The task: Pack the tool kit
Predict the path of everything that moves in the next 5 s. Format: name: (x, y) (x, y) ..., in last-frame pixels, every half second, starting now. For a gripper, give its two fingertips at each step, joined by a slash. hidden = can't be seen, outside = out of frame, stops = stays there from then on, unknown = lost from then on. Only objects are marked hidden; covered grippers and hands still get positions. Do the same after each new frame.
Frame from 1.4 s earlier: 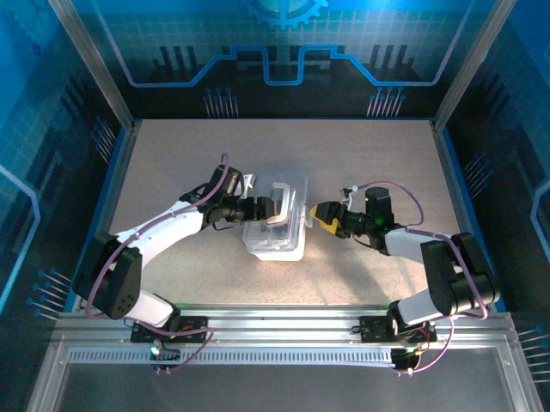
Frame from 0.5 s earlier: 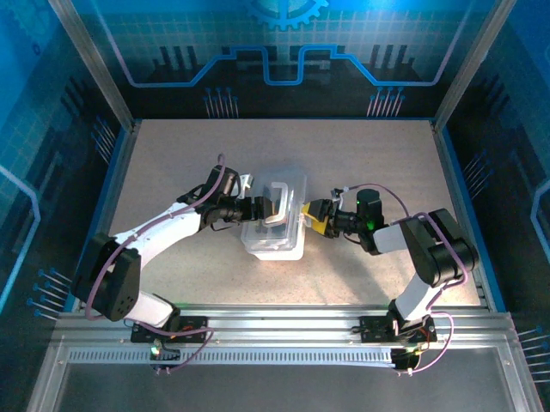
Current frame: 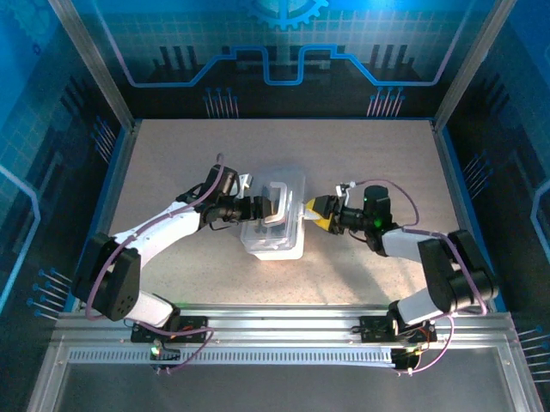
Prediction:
robot's left gripper: (251, 214)/(269, 211) (251, 214)/(269, 211) (251, 214)/(269, 211) (252, 214)/(270, 211) (252, 214)/(270, 211) (253, 214)/(271, 212) (254, 213)/(272, 210) (258, 212)/(278, 212) stops
robot's right gripper: (307, 206)/(312, 217) (303, 206)/(309, 214) (305, 202)/(311, 210) (307, 202)/(312, 208) (308, 200)/(313, 206) (303, 204)/(308, 209) (303, 205)/(308, 209) (308, 211)/(313, 215) (309, 213)/(313, 217) (317, 213)/(321, 218) (317, 218)/(321, 223)

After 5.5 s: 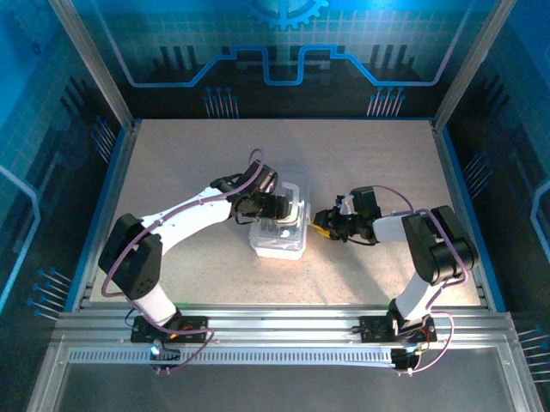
clear plastic toolbox: (281, 213) (281, 213) (281, 213) (281, 213) (281, 213) (283, 211) (289, 202) (292, 193) stops
robot's left gripper: (259, 213)/(281, 215) (259, 213)/(281, 215) (260, 213)/(281, 215) (258, 211)/(283, 212) (251, 210)/(280, 210) (247, 238)/(273, 235) (266, 228)/(290, 222) (268, 220)/(293, 214) (245, 202)/(272, 205) (199, 209)/(231, 208) (194, 215)/(226, 222)
robot's right gripper: (311, 223)/(316, 228) (311, 223)/(315, 228) (308, 223)/(312, 228) (314, 219)/(318, 224) (326, 211)/(335, 217) (305, 226)/(320, 227) (309, 208)/(317, 209) (312, 199)/(319, 200) (317, 200)/(326, 203) (329, 173)/(357, 172) (347, 193)/(379, 188)

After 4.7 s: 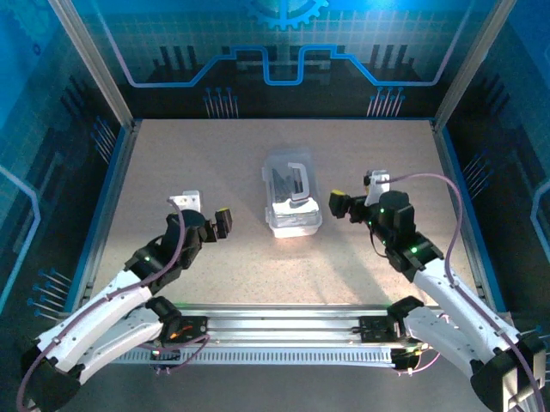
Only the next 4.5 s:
robot's left gripper: (190, 212)/(223, 211) (186, 212)/(219, 218) (161, 212)/(192, 209) (175, 195)/(204, 194) (181, 187)/(209, 188) stops
robot's right gripper: (336, 191)/(366, 187) (356, 194)/(389, 191) (356, 196)/(389, 192) (357, 195)/(390, 191) (357, 198)/(389, 194) (353, 206)/(384, 198) (350, 208)/(379, 201) (353, 198)/(383, 193) (357, 191)/(386, 187) (355, 193)/(384, 188)

